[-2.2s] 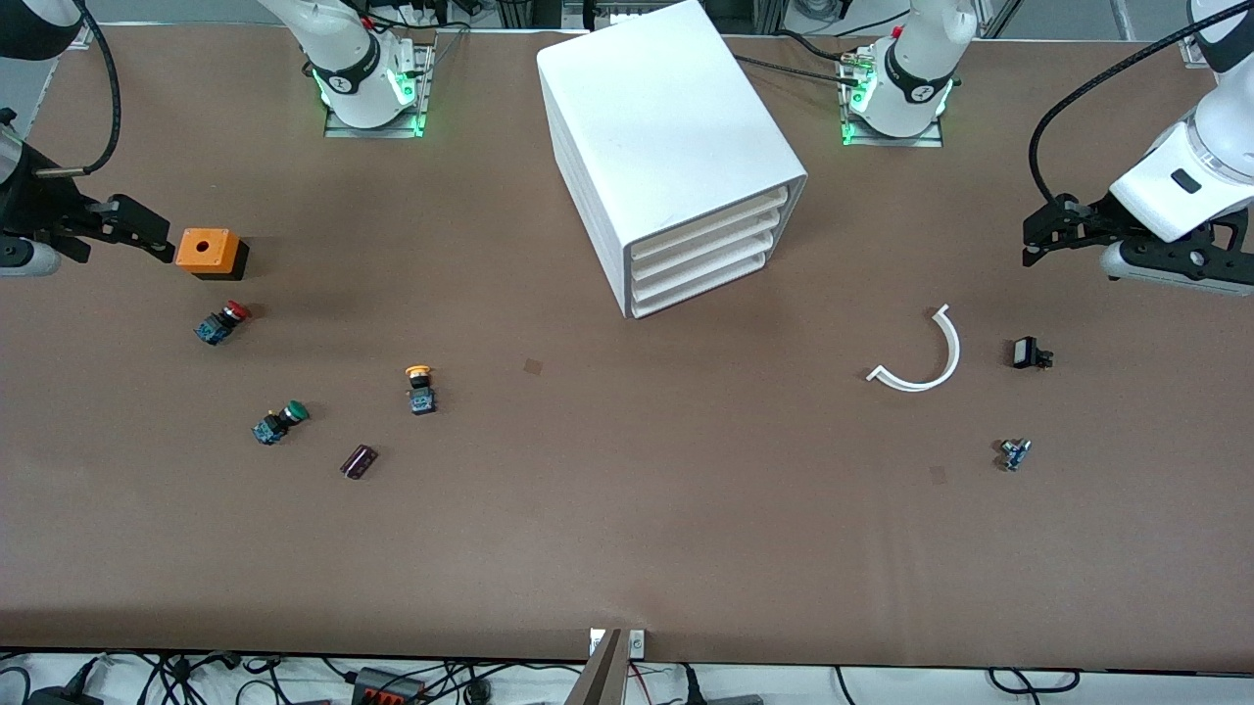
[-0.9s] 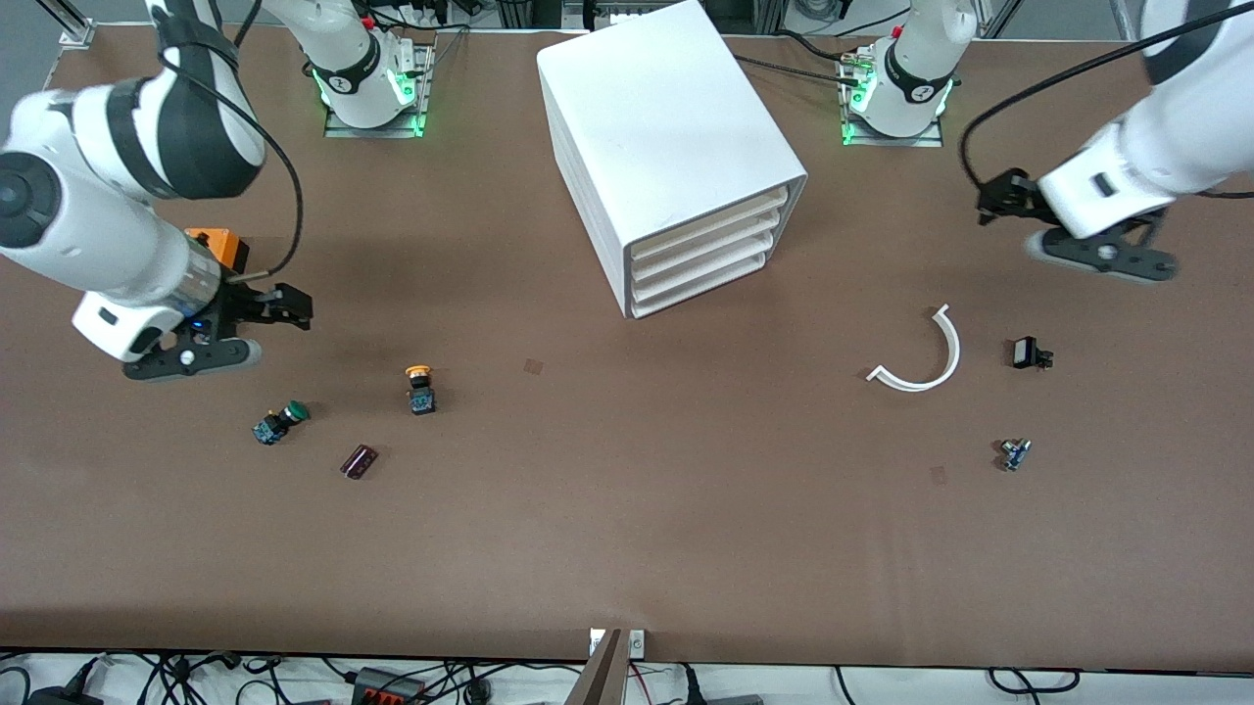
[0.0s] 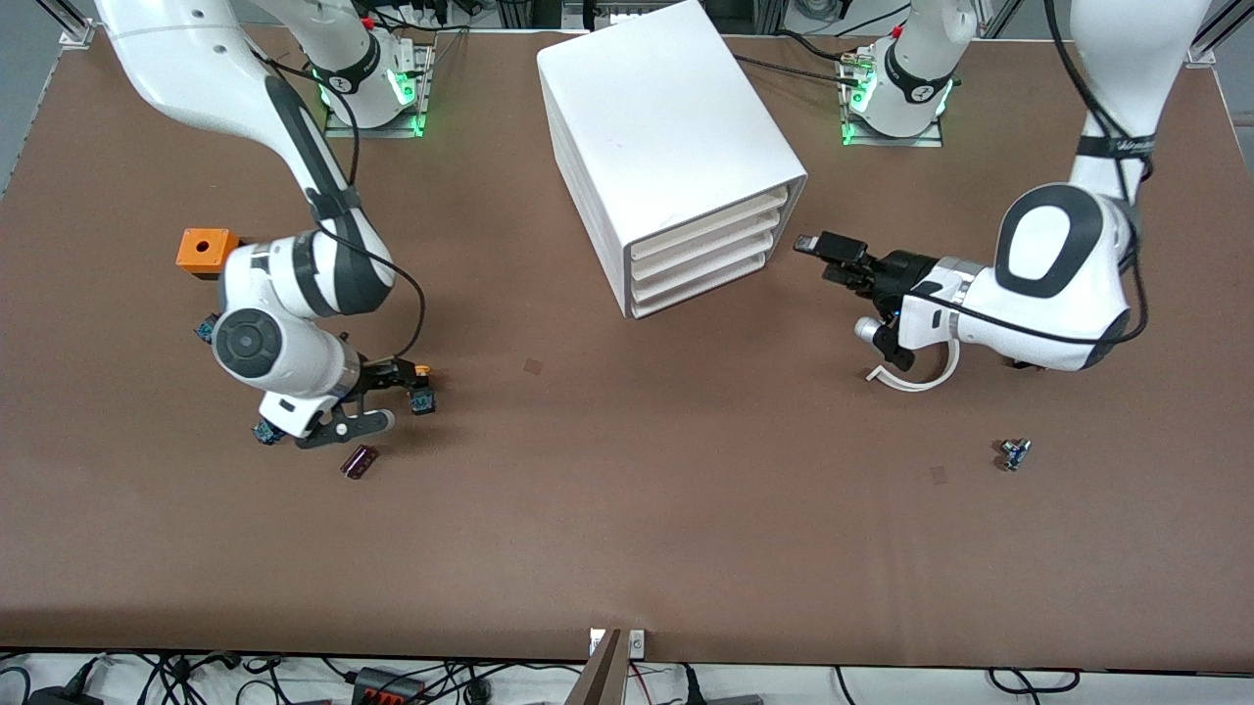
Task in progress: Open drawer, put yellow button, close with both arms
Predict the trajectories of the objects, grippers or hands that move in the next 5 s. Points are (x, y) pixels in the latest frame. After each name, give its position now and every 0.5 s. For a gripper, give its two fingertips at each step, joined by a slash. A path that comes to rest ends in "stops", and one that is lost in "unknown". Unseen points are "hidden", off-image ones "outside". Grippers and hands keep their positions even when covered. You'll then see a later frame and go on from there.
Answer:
yellow push button: (419, 388) (419, 388) (419, 388) (419, 388) (425, 390) (432, 396) (495, 374) (598, 327) (644, 308) (680, 295) (716, 282)
white cabinet drawer: (692, 180) (692, 180) (692, 180) (692, 180) (698, 193) (714, 225) (726, 244) stops
robot's left gripper: (796, 244)/(821, 271) (775, 242)/(781, 268) (747, 223)/(746, 245) (739, 206)/(737, 223) (737, 215)/(736, 220) (763, 265)/(762, 269) (777, 285)/(777, 294) (818, 298)/(835, 317) (898, 301)/(946, 315) (949, 308)/(1018, 323) (966, 315)/(1038, 328)
robot's right gripper: (351, 397)/(404, 384) (385, 410)/(436, 395) (393, 407)/(443, 392) (401, 401)/(441, 390) (415, 402)/(436, 395) (430, 405)/(455, 396) (481, 383)/(509, 370) (582, 336)/(610, 323) (665, 303)/(692, 288) (701, 292)/(726, 279) (707, 292)/(730, 280)

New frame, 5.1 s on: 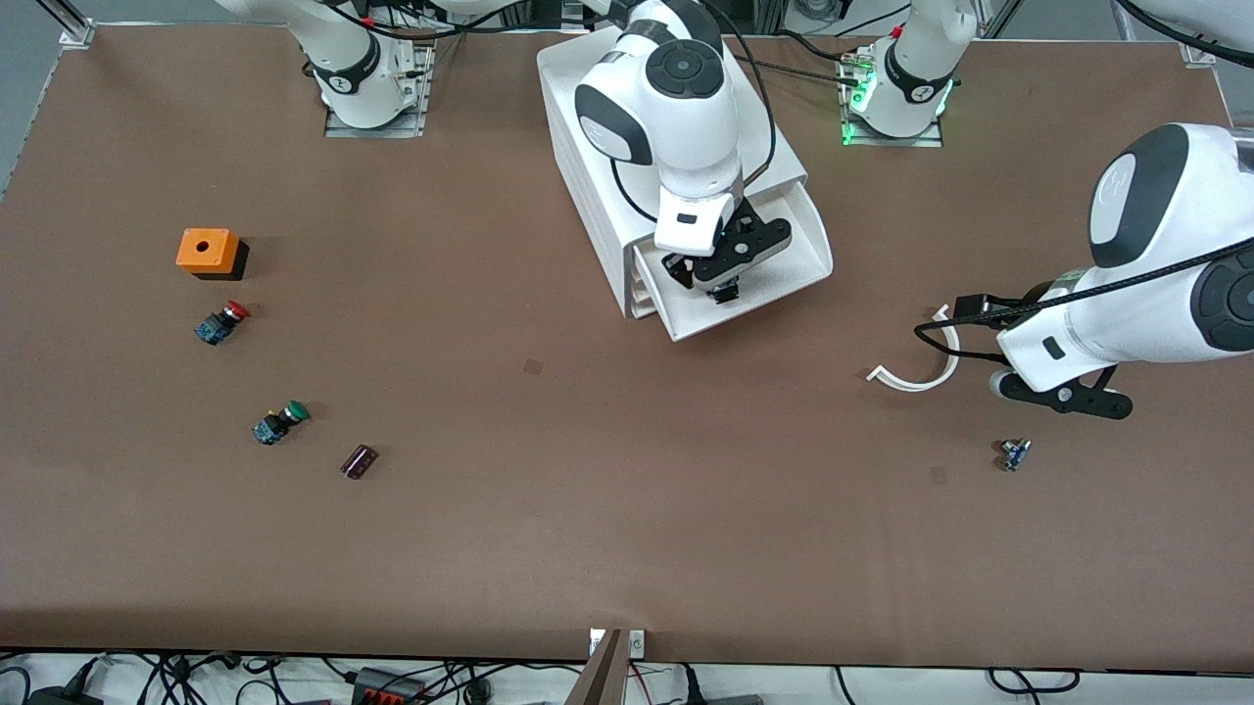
yellow push button: (721, 280) (723, 278) (726, 275) (727, 274) (727, 274) (727, 274) (725, 269) (718, 255) (697, 221) (692, 211) (692, 211)
white cabinet drawer: (727, 247) (727, 247) (727, 247) (727, 247) (727, 247) (727, 247) (724, 241) (716, 228) (697, 191) (692, 180) (692, 180)
robot's left gripper: (966, 315)/(1037, 328) (961, 317)/(1033, 326) (961, 317)/(1033, 326) (932, 325)/(1000, 324) (853, 349)/(914, 337) (779, 355)/(830, 336) (746, 340)/(796, 321) (725, 306)/(776, 288) (697, 270)/(749, 254) (687, 257)/(739, 243) (688, 251)/(741, 238)
robot's right gripper: (708, 291)/(731, 279) (714, 285)/(737, 272) (697, 292)/(751, 263) (641, 306)/(706, 282) (464, 361)/(538, 354) (299, 379)/(374, 382) (186, 372)/(261, 382) (39, 344)/(120, 349) (29, 294)/(112, 298) (53, 278)/(134, 281) (57, 272)/(138, 274)

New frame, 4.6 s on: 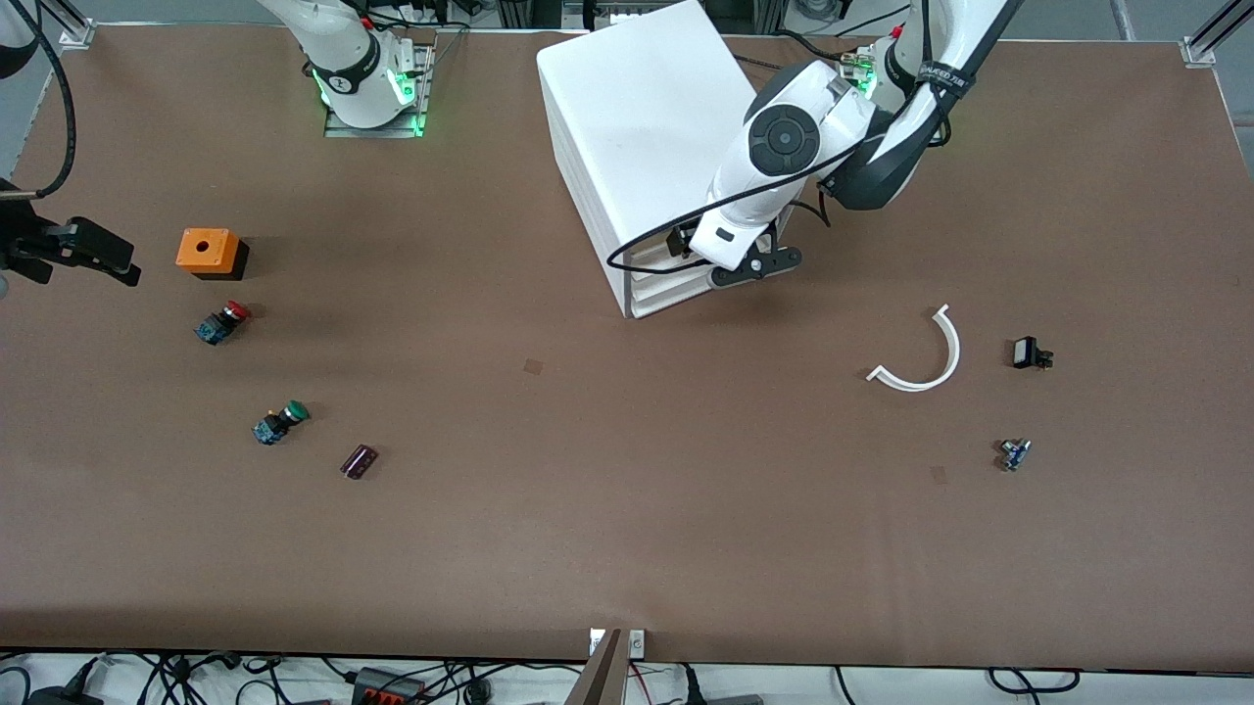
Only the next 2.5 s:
robot's left gripper: (685, 252)/(737, 237) (696, 258)/(750, 247) (803, 306)/(867, 305) (901, 317)/(974, 323) (1017, 306)/(1095, 319) (1016, 269)/(1096, 281)

